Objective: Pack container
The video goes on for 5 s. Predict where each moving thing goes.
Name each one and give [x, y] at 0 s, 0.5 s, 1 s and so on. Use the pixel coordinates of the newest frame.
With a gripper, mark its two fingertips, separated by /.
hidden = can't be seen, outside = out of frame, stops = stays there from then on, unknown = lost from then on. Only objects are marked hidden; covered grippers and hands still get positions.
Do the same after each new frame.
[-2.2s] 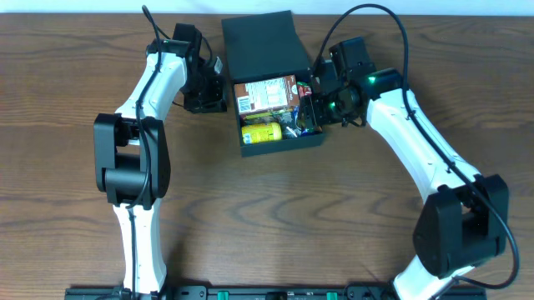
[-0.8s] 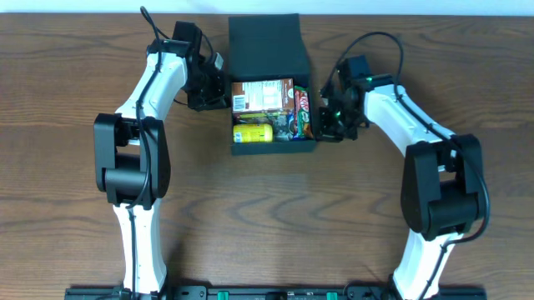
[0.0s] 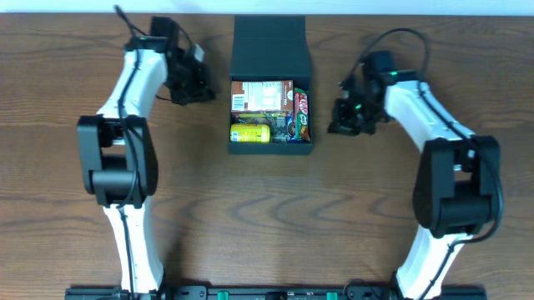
dark green box with hinged lid: [270, 86] [270, 86] [270, 86] [270, 86] [270, 86] [272, 82] [275, 77] [279, 71] [278, 73] [276, 73] [274, 80]
left gripper: [214, 98]/[214, 94] [209, 71]/[209, 67] [212, 66]/[212, 62] [224, 76]/[224, 72] [231, 80]/[231, 76] [234, 72]/[234, 68] [238, 58]/[238, 54] [243, 44]/[243, 41] [243, 43]/[243, 40] [238, 40]/[238, 37] [224, 32]/[224, 29]
right gripper: [329, 131]/[329, 127] [331, 96]/[331, 92] [320, 83]/[320, 79] [314, 82]/[314, 79] [311, 81]/[311, 78] [313, 77]/[313, 72] [318, 70]/[318, 65] [322, 63]/[322, 58] [324, 57]/[325, 45] [326, 50]/[328, 35] [321, 59]/[323, 46]

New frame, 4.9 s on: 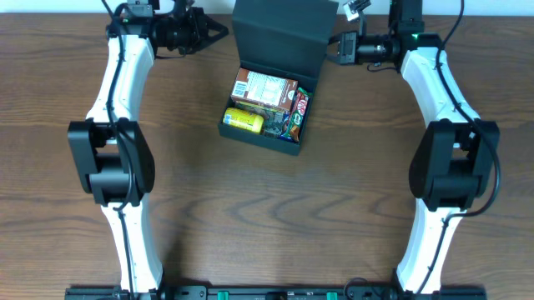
dark green box with hinged lid: [275, 73] [268, 109] [268, 110] [271, 110] [275, 108] [276, 108] [277, 108] [276, 108] [276, 109] [277, 106] [276, 101]
left gripper: [228, 33]/[228, 30] [209, 29]/[209, 26] [203, 69]/[203, 66] [220, 103]/[220, 99] [229, 115]/[229, 111] [220, 86]/[220, 82] [235, 83]/[235, 79] [252, 102]/[252, 98] [252, 103]/[252, 99] stops
right gripper: [324, 56]/[326, 41] [310, 70]/[310, 67] [334, 83]/[334, 79] [321, 102]/[321, 98] [320, 101]/[320, 97] [329, 88]/[329, 84] [322, 97]/[322, 93] [309, 123]/[309, 118] [302, 133]/[302, 129] [288, 148]/[287, 143] [282, 148]/[282, 143]

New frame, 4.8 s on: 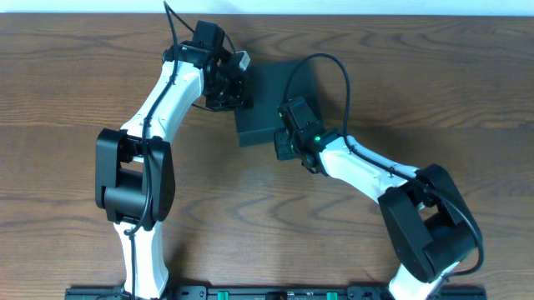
left gripper: [252, 107]/[252, 103] [252, 108]/[252, 104] [228, 98]/[228, 94] [209, 91]/[209, 87] [212, 98]/[212, 94] [210, 106]/[210, 101] [206, 128]/[200, 126] [204, 163]/[182, 165] [203, 198]/[164, 204] [189, 195]/[151, 199] [180, 193]/[141, 195]
right gripper: [279, 152]/[278, 147] [287, 142]/[287, 137] [307, 131]/[307, 126] [321, 123]/[321, 119] [320, 131]/[320, 127] [345, 137]/[345, 133] [361, 153]/[368, 148] [355, 185]/[378, 178] [349, 217]/[389, 208] stops

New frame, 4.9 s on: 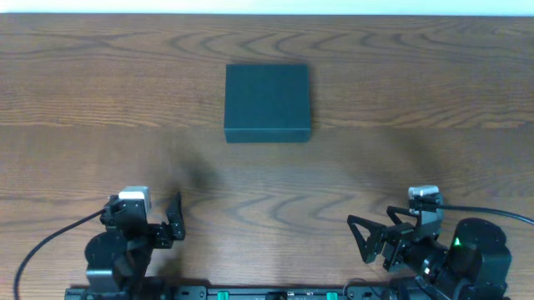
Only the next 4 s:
right gripper: [349, 217]/[389, 208] [349, 217]/[389, 208] [349, 217]/[389, 208] [353, 213]/[394, 207] [359, 207]/[400, 206] [361, 203]/[402, 205] [348, 208]/[385, 204] stops

